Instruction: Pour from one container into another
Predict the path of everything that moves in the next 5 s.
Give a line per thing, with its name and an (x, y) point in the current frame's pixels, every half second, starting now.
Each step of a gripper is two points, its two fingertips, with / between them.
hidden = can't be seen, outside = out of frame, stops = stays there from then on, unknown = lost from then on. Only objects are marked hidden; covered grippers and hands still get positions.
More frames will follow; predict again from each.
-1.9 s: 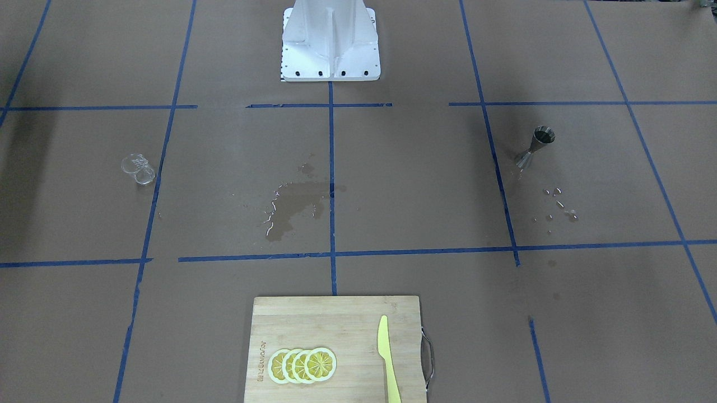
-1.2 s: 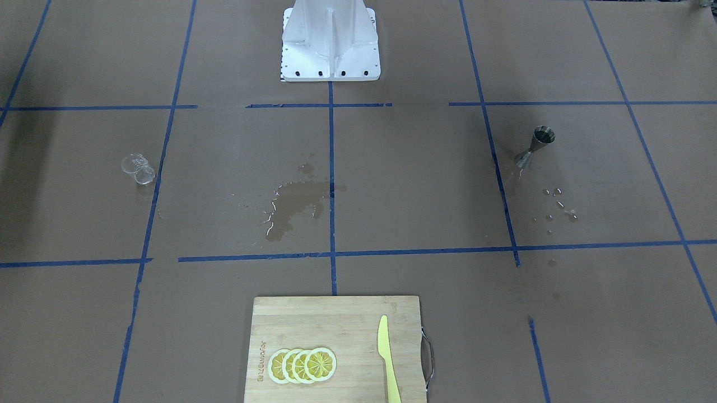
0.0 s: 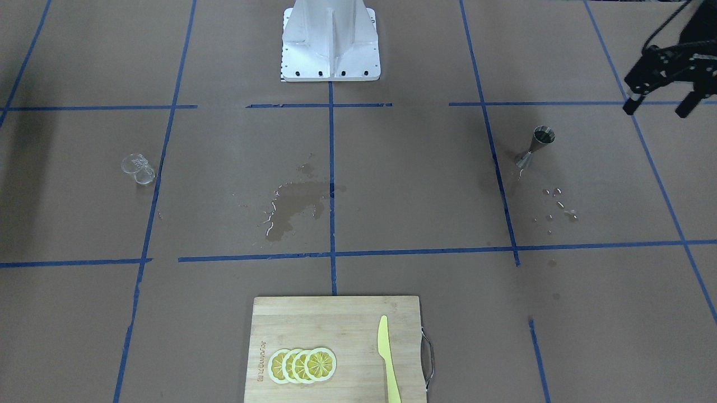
robot's left gripper: (680, 115)/(631, 112) (624, 87)/(582, 85) (565, 90)/(528, 95) (551, 88)/(516, 97) (549, 98)/(517, 110) (547, 117)/(514, 127) (546, 127)/(511, 136) (543, 137)/(509, 146) (553, 144)/(520, 155) (532, 155)/(504, 164) (538, 158)/(511, 167)

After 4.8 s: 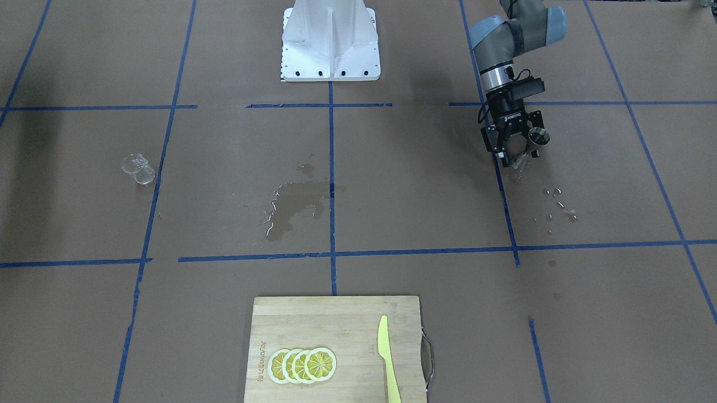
steel jigger: (531, 148) (531, 148) (530, 149) (531, 146) (532, 141) (527, 136) (508, 132) (489, 128) (467, 126) (438, 132) (415, 142)
robot's left gripper: (535, 158)/(508, 167) (541, 158)/(516, 167) (538, 162)/(521, 167) (536, 163)/(525, 167) (539, 159)/(532, 161) (529, 157)/(522, 158) (499, 156)/(491, 156) (485, 150)/(476, 150) (453, 147)/(443, 145) (427, 155)/(417, 154) (411, 175)/(401, 173)
robot's right gripper: outside outside outside outside outside outside outside outside outside (13, 157)/outside (103, 134)/(54, 138)

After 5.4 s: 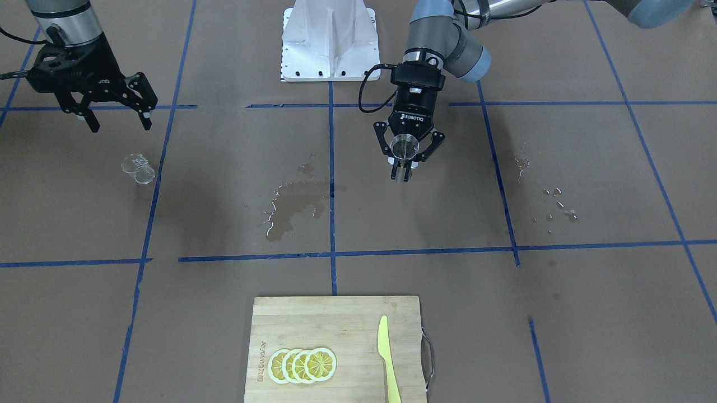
steel jigger: (404, 153) (403, 155) (391, 157) (378, 159) (366, 160) stops
robot's left gripper: (405, 182)/(395, 180) (404, 185)/(394, 183) (400, 190)/(390, 188) (377, 189)/(368, 186) (365, 187)/(356, 184) stops
robot's right gripper: (147, 129)/(99, 131) (147, 129)/(99, 133) (147, 138)/(100, 143) (145, 147)/(98, 152) (151, 153)/(107, 159) (161, 163)/(119, 168) (169, 169)/(127, 174) (167, 171)/(126, 176) (161, 175)/(133, 179) (157, 176)/(134, 179) (165, 170)/(142, 175)

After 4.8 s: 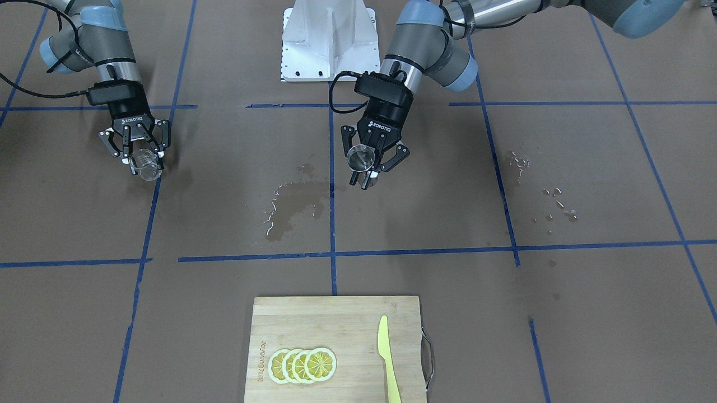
steel jigger: (364, 163) (357, 161) (351, 158) (340, 157) (326, 156) (313, 156) (308, 154) (306, 153) stops
clear measuring glass: (146, 165) (163, 165) (181, 166) (196, 164) (208, 158) (220, 152) (235, 148) (252, 145) (266, 141) (272, 136) (272, 133)
robot's left gripper: (363, 190)/(354, 186) (356, 187)/(348, 183) (345, 181)/(337, 176) (322, 171)/(315, 165) (312, 175)/(305, 169) (304, 177)/(297, 171) (301, 175)/(294, 169) stops
robot's right gripper: (161, 172)/(138, 177) (174, 170)/(150, 177) (204, 173)/(180, 183) (224, 161)/(198, 171) (234, 152)/(208, 163) (238, 158)/(212, 167) (249, 159)/(225, 167) (264, 156)/(244, 162) (274, 152)/(257, 157) (276, 147)/(264, 149) (274, 145)/(267, 145)

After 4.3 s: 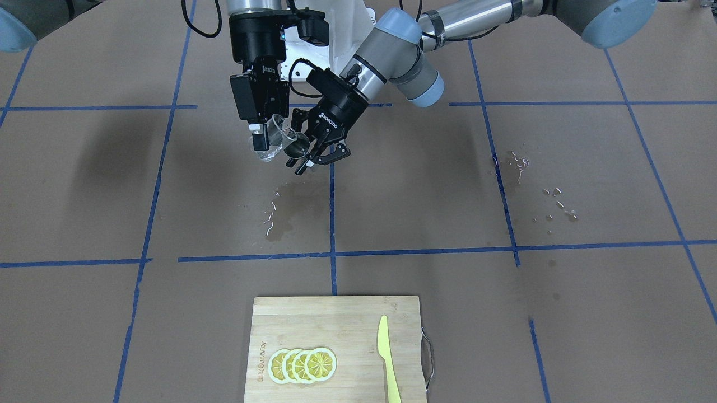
steel jigger: (301, 152) (301, 152) (301, 152) (300, 152) (300, 152) (300, 153) (301, 154) (301, 155) (302, 156) (313, 155) (333, 152)
clear measuring glass: (272, 138) (272, 135) (271, 132) (271, 129) (275, 122) (278, 119) (279, 118) (281, 117) (266, 119) (236, 125) (202, 131)
robot's left gripper: (296, 174)/(289, 168) (296, 174)/(289, 167) (296, 174)/(289, 168) (295, 173)/(288, 167) (295, 173)/(288, 167) (295, 174)/(288, 167) (295, 174)/(288, 168) (296, 176)/(289, 170) (298, 178)/(290, 172) (300, 180)/(293, 173) (315, 180)/(307, 174)
robot's right gripper: (276, 149)/(262, 152) (275, 146)/(266, 146) (273, 144)/(267, 144) (269, 142)/(266, 140) (272, 134)/(272, 128) (270, 133)/(272, 126) (273, 132)/(273, 125) (281, 130)/(270, 124) (276, 134)/(256, 128) (245, 140)/(213, 138) (212, 144)/(173, 145)

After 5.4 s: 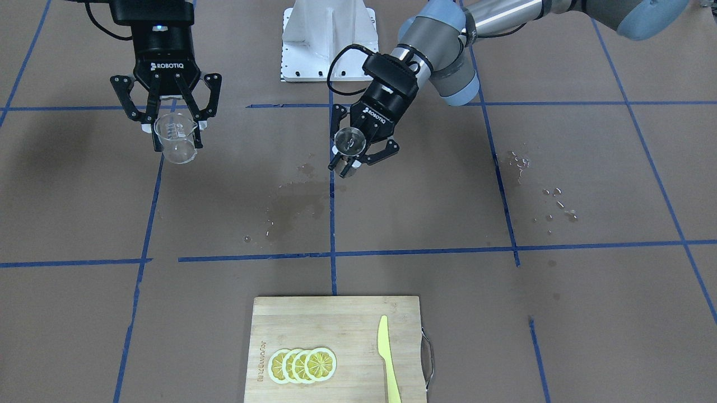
steel jigger: (350, 149) (385, 156) (428, 162) (476, 166) (523, 171) (550, 173) (552, 173) (551, 172) (547, 171) (544, 171) (541, 170)
clear measuring glass: (176, 137) (164, 145) (147, 153) (129, 160) (110, 167) (106, 170) (117, 169) (122, 168) stops
robot's left gripper: (340, 177)/(331, 171) (397, 189)/(387, 185) (457, 200)/(446, 197) (502, 203)/(491, 202) (533, 197)/(524, 196) (555, 196)/(546, 195) (557, 196)/(549, 196) (552, 192)/(543, 193) (550, 192)/(542, 193) stops
robot's right gripper: (195, 150)/(158, 153) (172, 163)/(139, 165) (141, 175)/(109, 174) (125, 178)/(96, 176) (116, 179)/(88, 180) (122, 182)/(96, 184) (131, 182)/(106, 184) (140, 176)/(115, 179) stops

